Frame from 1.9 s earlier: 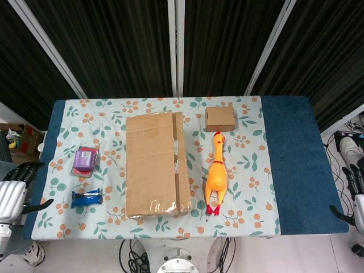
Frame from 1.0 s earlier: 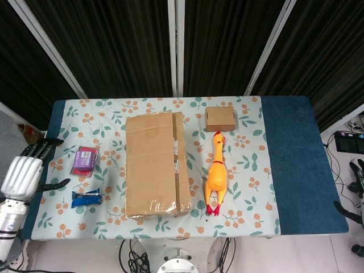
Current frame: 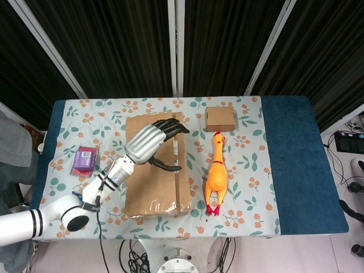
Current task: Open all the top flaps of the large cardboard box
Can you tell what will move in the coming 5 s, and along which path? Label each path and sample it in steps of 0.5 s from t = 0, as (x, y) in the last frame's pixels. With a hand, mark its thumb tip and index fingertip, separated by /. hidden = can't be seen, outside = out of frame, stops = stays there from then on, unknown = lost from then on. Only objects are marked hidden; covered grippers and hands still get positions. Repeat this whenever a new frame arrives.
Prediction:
large cardboard box: (157, 165) (157, 165) (157, 165) (155, 164) (155, 163) (146, 164) (146, 167) (152, 167) (152, 167) (152, 167) (158, 164)
left robot hand: (181, 168)/(189, 132) (190, 181)/(197, 154) (186, 181)/(191, 154) (177, 180)/(182, 151) (161, 172)/(163, 141) (129, 161)/(129, 134) (93, 153)/(97, 131) (111, 175)/(110, 135) (131, 193)/(139, 154) (140, 197)/(149, 158) (148, 190)/(157, 149)
right robot hand: (340, 201)/(359, 162) (339, 199)/(360, 161) (339, 199)/(360, 160) (338, 198)/(360, 159) (338, 197)/(362, 159) (337, 197)/(359, 158) (334, 197)/(355, 160) (340, 195)/(363, 165) (346, 193)/(363, 173) (348, 193)/(363, 175) (352, 193)/(363, 181)

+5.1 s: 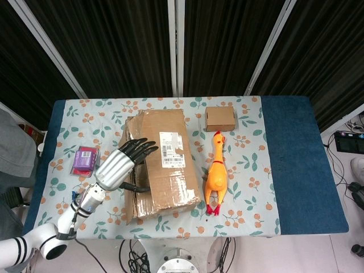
large cardboard box: (159, 164) (160, 162) (160, 162) (169, 163) stops
left robot hand: (150, 189)/(158, 147) (161, 176)/(169, 131) (195, 168)/(197, 122) (202, 162)/(206, 117) (170, 157)/(174, 113) (160, 162)/(171, 127) (160, 158)/(173, 125) (152, 144)/(164, 110) (138, 120)/(146, 87) (126, 97)/(129, 63) (116, 125)/(105, 81)
right robot hand: (353, 193)/(363, 182) (354, 193)/(363, 185) (359, 195)/(363, 187) (360, 195)/(363, 188) (352, 194)/(363, 185) (350, 195)/(363, 185) (350, 195)/(363, 185) (351, 195)/(363, 185) (353, 194)/(363, 185) (356, 193)/(363, 184) (324, 183)/(336, 133)

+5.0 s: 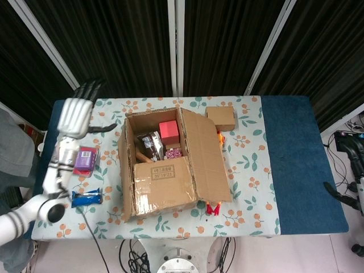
left robot hand: (116, 125)/(105, 81) (58, 185)/(43, 144) (49, 199)/(32, 159) (48, 201)/(30, 161) (48, 203)/(31, 163) (50, 202)/(33, 162) (53, 200)/(37, 159) (57, 198)/(41, 156) (62, 198)/(46, 156) (65, 198)/(51, 157) (64, 198)/(50, 157)
right robot hand: (324, 183)/(336, 133) (254, 158)/(241, 125) (194, 154)/(177, 124) (154, 173)/(138, 148) (160, 179)/(146, 155) (157, 179)/(142, 152) (154, 180)/(137, 151) (166, 205)/(143, 174) (181, 221)/(154, 188) (204, 224)/(175, 190) (281, 191)/(267, 154)

